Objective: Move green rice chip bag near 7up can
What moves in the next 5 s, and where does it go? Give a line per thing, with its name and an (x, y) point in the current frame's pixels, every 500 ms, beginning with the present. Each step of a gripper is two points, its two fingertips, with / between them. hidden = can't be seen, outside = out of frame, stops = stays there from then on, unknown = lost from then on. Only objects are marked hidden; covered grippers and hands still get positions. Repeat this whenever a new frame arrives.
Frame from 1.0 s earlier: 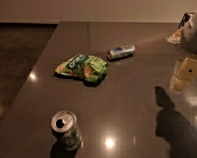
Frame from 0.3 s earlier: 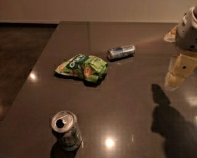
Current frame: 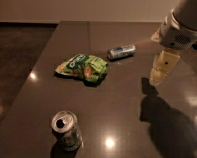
green rice chip bag: (83, 68) (83, 68) (83, 68) (83, 68) (83, 68) (83, 68) (83, 68) (84, 68) (87, 73) (88, 80) (90, 87)
robot gripper: (153, 84)/(152, 39) (132, 77)/(135, 38) (114, 74)/(122, 39) (101, 77)/(109, 45) (93, 79)/(100, 49) (88, 80)/(94, 53) (85, 78)/(88, 63) (89, 77)/(90, 67) (94, 78)/(94, 69) (98, 86)/(97, 75) (101, 93)/(100, 82)

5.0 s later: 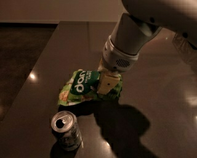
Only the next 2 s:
green rice chip bag: (90, 87) (91, 91) (92, 96) (94, 99) (98, 101)
robot gripper: (101, 93)/(100, 82) (102, 98)/(101, 86) (104, 102)/(102, 90) (104, 106)/(102, 91) (103, 106)/(100, 84)

